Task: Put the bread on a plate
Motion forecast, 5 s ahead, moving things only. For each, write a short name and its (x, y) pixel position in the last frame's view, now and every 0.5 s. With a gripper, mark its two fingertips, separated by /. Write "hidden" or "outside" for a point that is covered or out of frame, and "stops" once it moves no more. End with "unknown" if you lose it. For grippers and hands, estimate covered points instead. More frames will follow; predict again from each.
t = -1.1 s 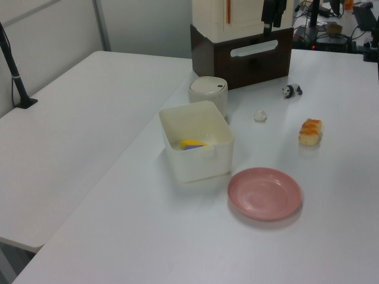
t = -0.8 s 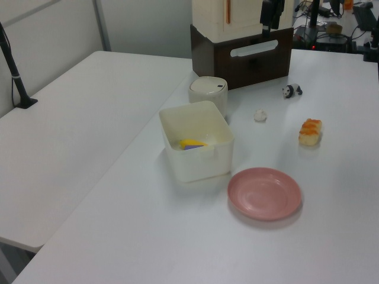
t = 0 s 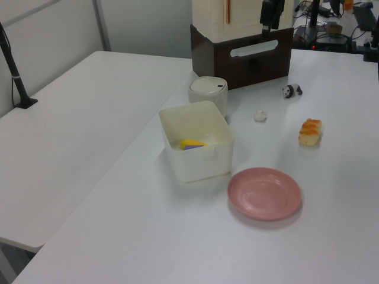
gripper: (275, 30)/(266, 39) (274, 32)/(266, 41) (274, 32)/(266, 41) (273, 32)/(266, 41) (275, 44)/(274, 53) (295, 64)/(302, 78) (306, 90)/(320, 105) (303, 104)/(323, 116) (308, 110)/(330, 119) (296, 127)/(319, 136) (297, 129)/(312, 135)

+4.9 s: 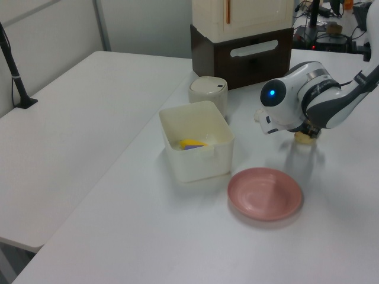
orange-topped bread roll: (307, 131) (307, 130) (296, 113) (293, 107) (284, 115) (271, 136) (265, 169) (254, 182) (251, 185) stops
gripper: (296, 129)/(313, 136) (300, 130)/(308, 133) (289, 113)/(296, 117) (290, 102)/(295, 106) (280, 102)/(281, 106) (265, 136)/(264, 141) (260, 161)/(259, 167) (260, 152)/(258, 175) (259, 110)/(254, 129) (272, 42)/(262, 51) (280, 23)/(268, 30)

